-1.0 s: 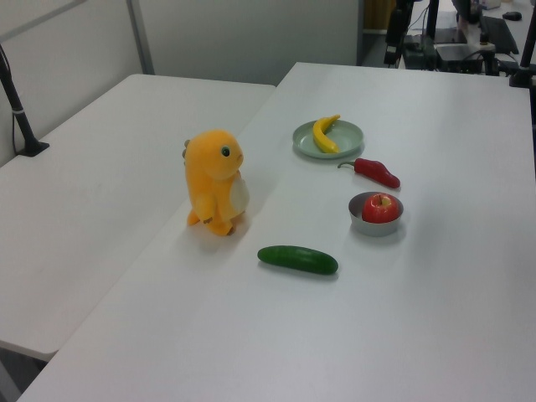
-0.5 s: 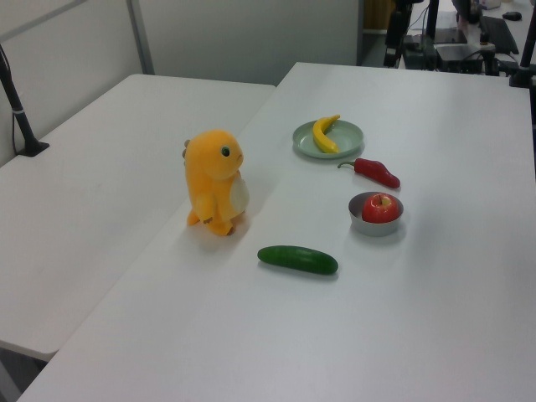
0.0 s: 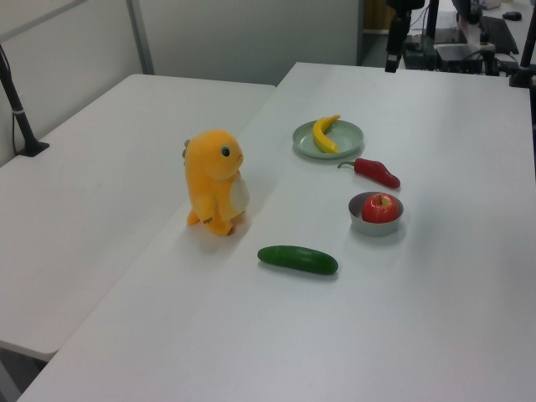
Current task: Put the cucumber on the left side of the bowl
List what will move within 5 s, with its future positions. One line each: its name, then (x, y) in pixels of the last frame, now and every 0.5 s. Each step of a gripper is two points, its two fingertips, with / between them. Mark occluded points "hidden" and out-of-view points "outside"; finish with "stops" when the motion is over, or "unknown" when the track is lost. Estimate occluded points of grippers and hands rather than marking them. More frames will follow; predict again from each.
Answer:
green cucumber: (298, 260) (298, 260) (298, 260) (298, 260) (298, 260) (298, 260) (297, 260) (307, 253) (339, 232) (353, 231) (353, 238)
gripper: (397, 61)/(392, 73) (390, 83)/(400, 96) (386, 107)/(396, 121) (355, 151)/(353, 169) (330, 197)/(323, 219) (315, 238)/(305, 264) (309, 251)/(302, 276) (304, 251)/(299, 265) (346, 227)/(341, 242) (362, 228)/(358, 244) (363, 217)/(357, 246)

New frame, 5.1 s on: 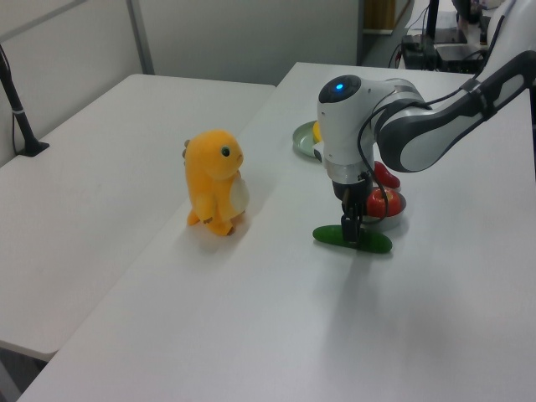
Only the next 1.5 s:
gripper: (363, 216)/(356, 246) (355, 189)/(346, 217) (389, 117)/(372, 137) (430, 66)/(409, 82)

